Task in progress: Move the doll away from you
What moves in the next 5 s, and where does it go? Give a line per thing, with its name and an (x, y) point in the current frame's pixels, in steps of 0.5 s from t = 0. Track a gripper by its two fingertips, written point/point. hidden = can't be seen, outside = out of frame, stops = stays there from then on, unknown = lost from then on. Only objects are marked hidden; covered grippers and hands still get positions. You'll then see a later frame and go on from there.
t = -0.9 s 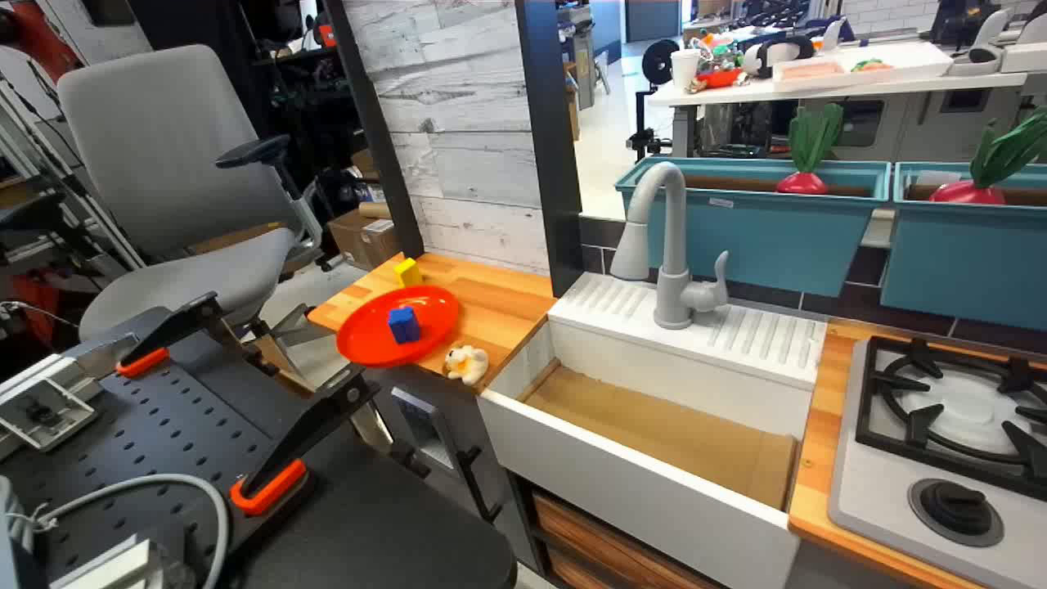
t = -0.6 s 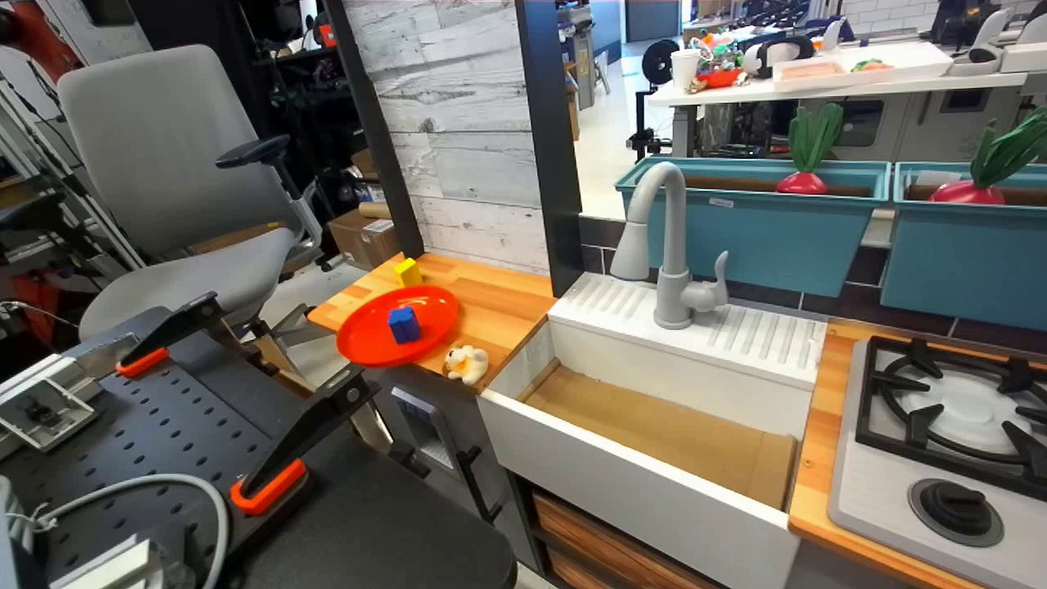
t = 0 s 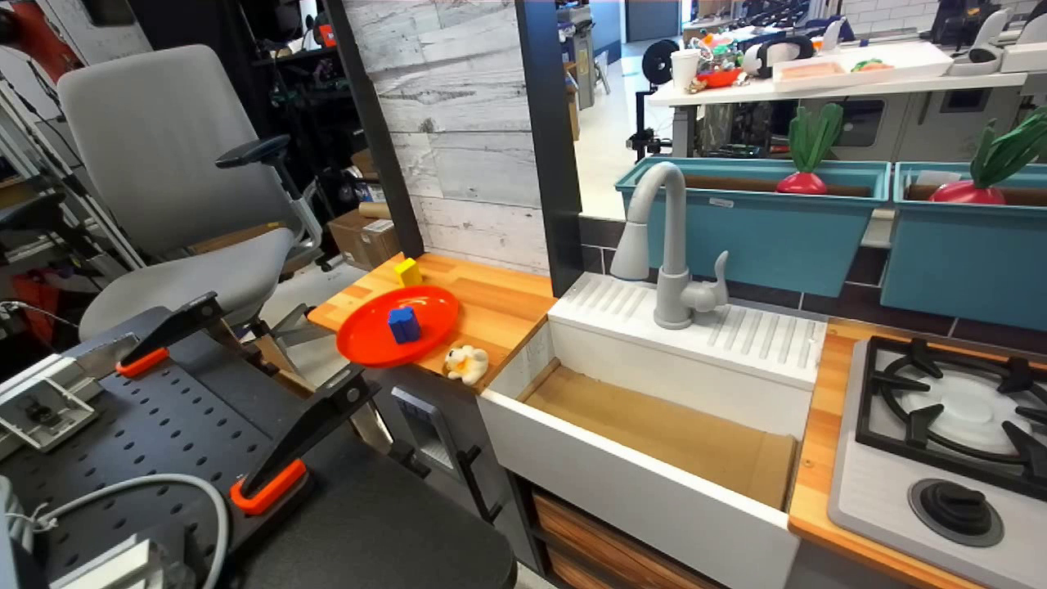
small white plush doll: (466, 363) (466, 363) (466, 363) (466, 363) (466, 363) (466, 363) (466, 363) (466, 363) (468, 358) (472, 344) (476, 330)
gripper: outside/(120, 18) outside/(120, 18) outside/(125, 17) (285, 40)/(234, 68) (399, 180)/(346, 182) (465, 293)/(413, 279) (488, 351)/(440, 331) (497, 380)/(449, 359) (490, 371)/(465, 361) (493, 360)/(493, 360) (497, 349)/(497, 349)

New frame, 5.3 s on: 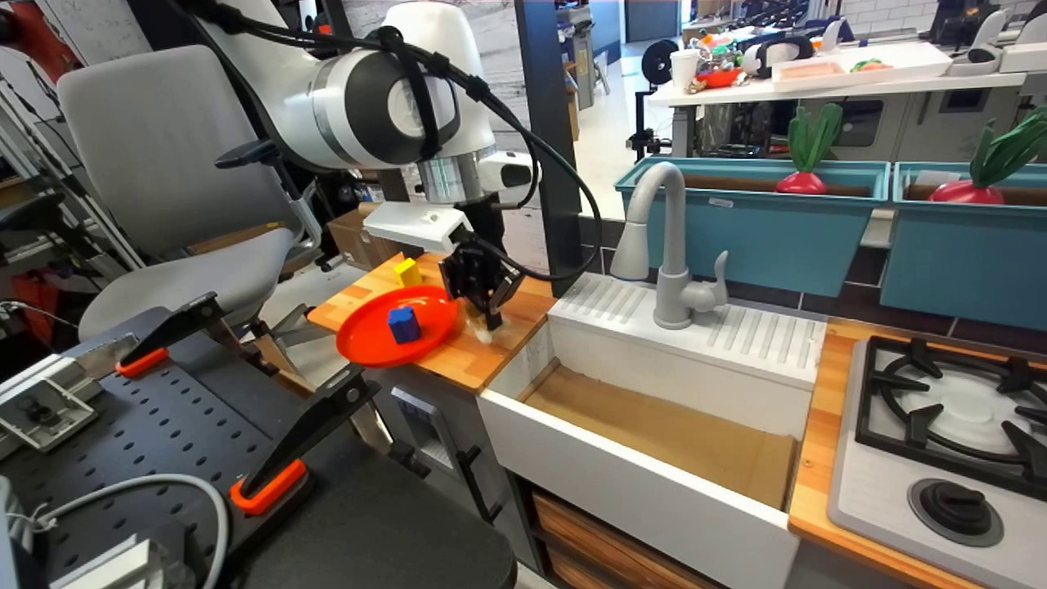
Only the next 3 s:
small white plush doll: (478, 322) (474, 304) (471, 285) (467, 270) (464, 270) stops
gripper: (495, 327)/(494, 327) (483, 259)/(483, 259) (485, 252)/(484, 252) (485, 278)/(485, 278) (502, 280)/(486, 275) (510, 276)/(472, 265) (489, 253)/(448, 242)

